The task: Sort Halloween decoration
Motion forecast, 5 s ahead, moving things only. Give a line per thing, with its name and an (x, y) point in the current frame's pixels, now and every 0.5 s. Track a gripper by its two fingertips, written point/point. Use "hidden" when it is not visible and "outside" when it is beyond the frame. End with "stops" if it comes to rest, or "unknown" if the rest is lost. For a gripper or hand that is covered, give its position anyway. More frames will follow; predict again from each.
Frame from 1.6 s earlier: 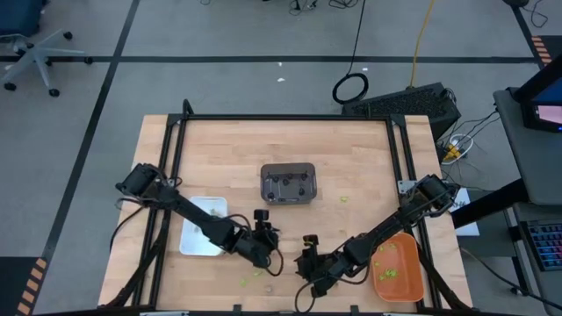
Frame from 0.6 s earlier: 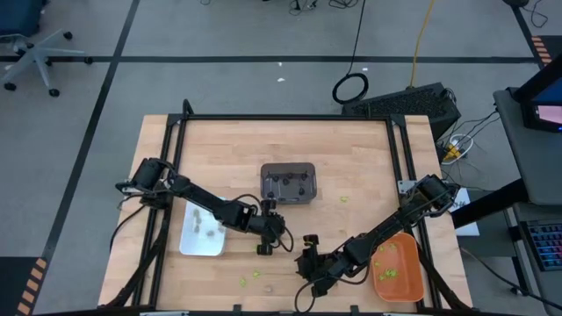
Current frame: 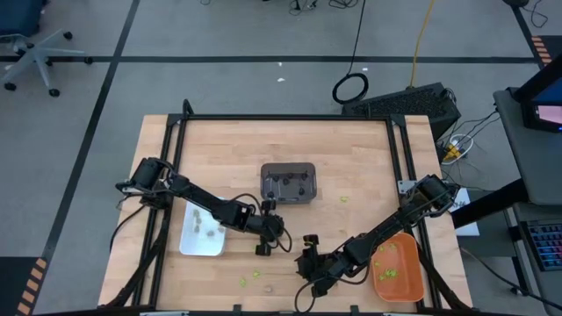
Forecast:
beige miniature skull: hidden hidden hidden hidden hidden hidden (236, 232) (229, 242) (221, 245) hidden hidden
robot's left gripper: (277, 229)/(276, 235) (276, 232)/(276, 234) (272, 238)/(272, 240) (253, 237)/(252, 239) (243, 222)/(242, 224) (238, 227)/(237, 228) (237, 228)/(237, 229) (230, 240)/(230, 242) (225, 251)/(225, 254) (205, 217)/(205, 219) (206, 223)/(206, 226)

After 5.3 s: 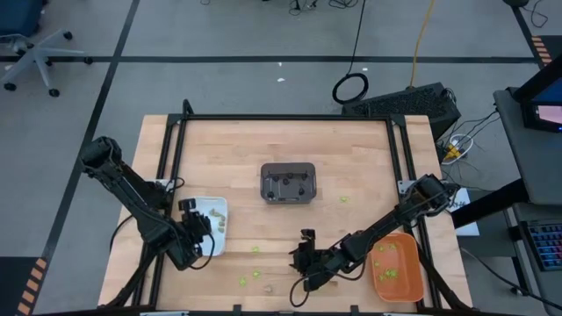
robot's left gripper: (205, 220)/(206, 228) (213, 224)/(214, 235) (219, 234)/(221, 246) (221, 233)/(223, 245) (223, 235)/(225, 247) (223, 236)/(226, 248) stops
robot's right gripper: (289, 264)/(289, 254) (262, 261)/(263, 252) (257, 259)/(257, 250) (258, 256)/(258, 247) (259, 250)/(259, 249) (260, 253)/(260, 253) (257, 253)/(258, 245) (254, 255)/(255, 244) (257, 250)/(257, 249) (267, 266)/(267, 266) (291, 278)/(291, 278)

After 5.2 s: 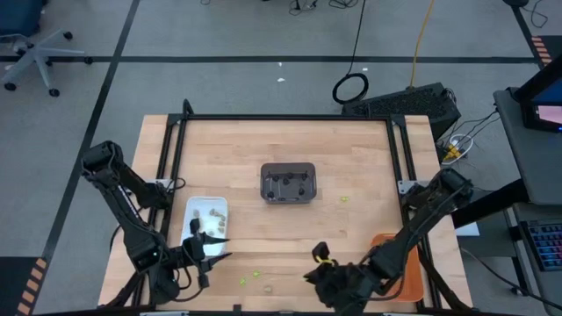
small green decoration: hidden hidden (330, 272) hidden hidden hidden hidden hidden (388, 266) stops
robot's left gripper: (230, 240)/(232, 252) (241, 237)/(244, 248) (249, 241)/(252, 253) (250, 242)/(253, 253) (250, 241)/(253, 253) (250, 241)/(253, 253) (250, 241)/(253, 253) (251, 242)/(253, 254) (256, 266)/(256, 279) (262, 285)/(261, 298) (268, 283)/(266, 295)
robot's right gripper: (304, 278)/(304, 278) (318, 274)/(318, 274) (331, 271)/(331, 271) (325, 282)/(325, 282) (328, 281)/(328, 281) (366, 267)/(366, 267) (389, 260)/(389, 260) (389, 258)/(393, 249) (356, 270)/(358, 259) (332, 285)/(332, 272) (331, 282)/(331, 269)

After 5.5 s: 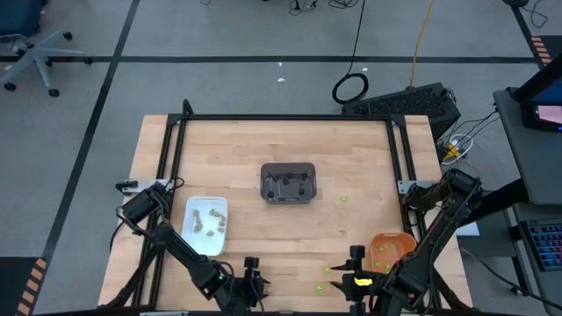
beige miniature skull: (269, 289) (269, 289) (268, 286) (267, 280) (266, 273) (265, 269) hidden hidden (260, 268) hidden hidden
robot's left gripper: (270, 283)/(268, 295) (270, 282)/(268, 293) (271, 285)/(270, 293) (272, 283)/(272, 285) (269, 271)/(269, 272) (263, 266)/(262, 267) (260, 260)/(259, 261) (261, 262)/(260, 263) (261, 267)/(261, 269) (262, 262)/(261, 264) (248, 232)/(248, 235)
robot's right gripper: (331, 282)/(331, 269) (331, 282)/(331, 269) (331, 282)/(331, 269) (329, 281)/(329, 269) (326, 283)/(326, 271) (320, 284)/(319, 272) (320, 284)/(319, 272) (320, 284)/(319, 272) (319, 282)/(319, 271) (318, 282)/(318, 270) (315, 278)/(315, 266)

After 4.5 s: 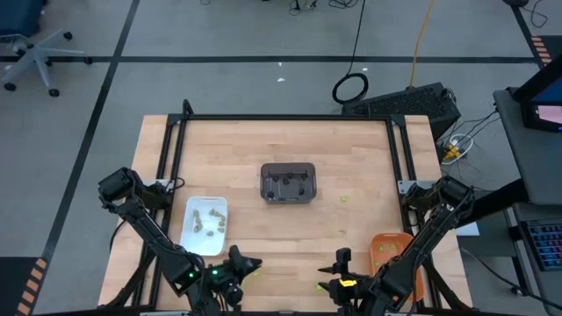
robot's left gripper: (262, 262)/(261, 264) (248, 232)/(248, 235) (215, 213)/(215, 216) (213, 220)/(214, 223) (218, 208)/(222, 221) (234, 212)/(238, 226) (247, 220)/(251, 235) (250, 227)/(253, 242) stops
robot's right gripper: (318, 282)/(318, 270) (315, 278)/(315, 266) (311, 267)/(311, 256) (333, 235)/(336, 226) (332, 223)/(334, 213) (335, 205)/(340, 197) (340, 203)/(344, 195) (342, 204)/(345, 194) (344, 201)/(345, 196) (338, 202)/(338, 202) (331, 225)/(331, 225)

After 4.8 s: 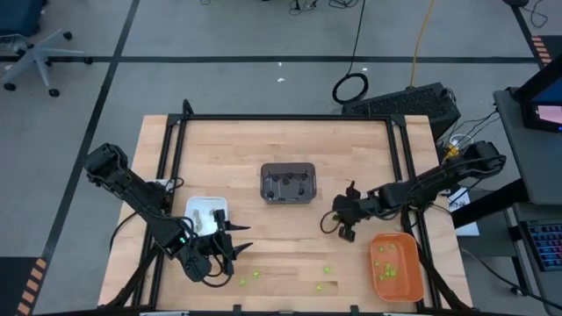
small green decoration: hidden hidden hidden (335, 243) (340, 249) hidden hidden hidden hidden hidden (378, 264)
robot's left gripper: (251, 228)/(253, 242) (251, 228)/(253, 242) (251, 227)/(253, 241) (253, 225)/(256, 240) (253, 225)/(257, 240) (261, 238)/(264, 252) (265, 245)/(266, 260) (262, 260)/(261, 276) (261, 276)/(259, 289) (255, 274)/(254, 283) (257, 272)/(255, 281)
robot's right gripper: (333, 218)/(333, 218) (332, 237)/(332, 237) (331, 245)/(331, 245) (337, 245)/(337, 245) (342, 250)/(342, 250) (377, 262)/(377, 262) (394, 260)/(394, 260) (391, 263)/(395, 256) (359, 274)/(360, 265) (335, 273)/(336, 264) (319, 268)/(320, 260)

